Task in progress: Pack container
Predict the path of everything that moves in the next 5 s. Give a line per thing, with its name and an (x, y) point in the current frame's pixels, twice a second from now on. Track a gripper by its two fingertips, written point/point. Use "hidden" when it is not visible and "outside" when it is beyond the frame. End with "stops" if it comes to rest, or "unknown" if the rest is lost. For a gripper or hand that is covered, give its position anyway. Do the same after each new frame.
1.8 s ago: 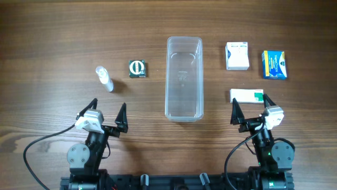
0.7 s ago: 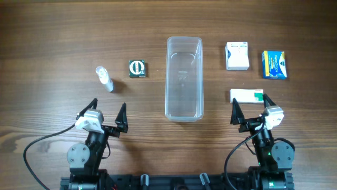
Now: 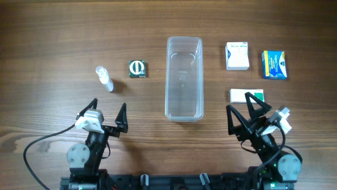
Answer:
white box with blue print: (237, 56) (237, 56) (237, 56) (237, 56) (237, 57) (238, 59) (238, 59) (238, 59) (243, 56) (198, 57) (185, 62)
robot's right gripper: (230, 106)/(247, 94) (236, 46)/(264, 45) (229, 53)/(253, 51) (228, 55)/(251, 54) (229, 58)/(248, 58) (230, 60)/(249, 61) (231, 49)/(256, 51) (227, 62)/(250, 64) (231, 64)/(249, 65) (181, 60)/(202, 60) (174, 69)/(192, 69)

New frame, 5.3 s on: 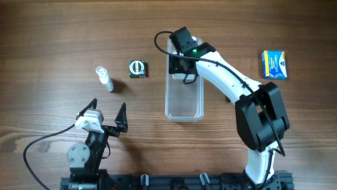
white box with blue print: (184, 65) (184, 71) stops
blue and yellow VapoDrops box: (274, 65) (274, 65) (274, 65) (274, 65) (274, 65) (275, 64) (260, 57) (198, 51) (186, 61) (185, 65) (184, 65)
robot's right gripper: (174, 66)/(193, 66) (175, 65)/(194, 64) (249, 53)/(279, 53) (269, 62)/(294, 61) (264, 68)/(287, 67) (266, 69)/(282, 69) (258, 46)/(277, 46) (182, 60)/(201, 57) (176, 66)/(195, 65) (176, 58)/(199, 57) (243, 72)/(266, 92)

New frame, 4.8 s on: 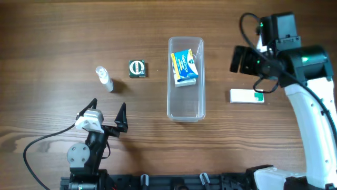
long white and green box: (247, 96) (247, 96) (247, 96) (247, 96) (247, 96) (247, 96) (247, 94) (238, 82) (200, 85) (195, 97) (193, 99)
robot's right gripper: (234, 61)/(265, 67) (238, 83)/(251, 107) (248, 82)/(254, 106) (244, 86)/(250, 108) (243, 86)/(248, 108) (243, 90)/(247, 105) (243, 93)/(247, 104) (234, 70)/(243, 78) (191, 87)/(203, 87) (188, 98)/(201, 98) (186, 97)/(200, 97)

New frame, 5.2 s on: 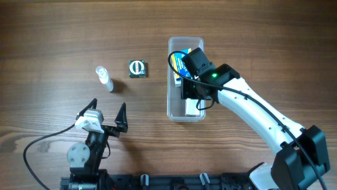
robot's left gripper: (95, 99)/(123, 103) (95, 99)/(123, 103) (95, 99)/(123, 103) (123, 101)/(143, 120) (108, 69)/(134, 79) (121, 54)/(152, 52) (125, 60)/(150, 57) (121, 64)/(146, 64) (126, 67)/(149, 67) (126, 69)/(149, 69) (131, 67)/(146, 68)
robot's right gripper: (183, 92)/(197, 92) (251, 61)/(273, 79) (264, 52)/(284, 72) stops

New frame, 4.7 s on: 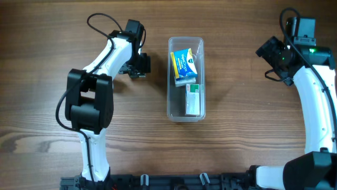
small dark green box with white circle: (137, 69) (136, 65) (136, 63) hidden hidden hidden (185, 60) (184, 59) stops
robot's left gripper: (129, 69)/(147, 69) (132, 67)/(145, 67) (150, 45)/(166, 47) (181, 48)/(197, 48) (179, 57)/(197, 56) (178, 61)/(194, 61) (184, 59)/(192, 59) (171, 40)/(199, 38) (85, 61)/(114, 49) (87, 74)/(114, 65) (94, 81)/(119, 73)

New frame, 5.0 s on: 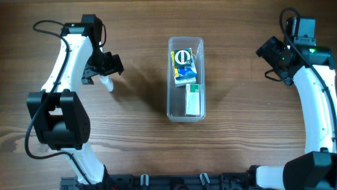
small white spray bottle: (105, 79) (105, 79) (105, 79) (105, 79) (106, 79) (115, 74) (130, 66) hidden (182, 94) stops
robot's left gripper: (94, 81)/(119, 73) (95, 77)/(118, 71) (96, 79)/(118, 73) (101, 76)/(113, 73) (103, 78)/(113, 76) (106, 78)/(113, 76) (124, 68)/(131, 66) (172, 83)/(180, 83) (179, 91)/(188, 90) (174, 89)/(191, 88) (153, 118)/(184, 130)

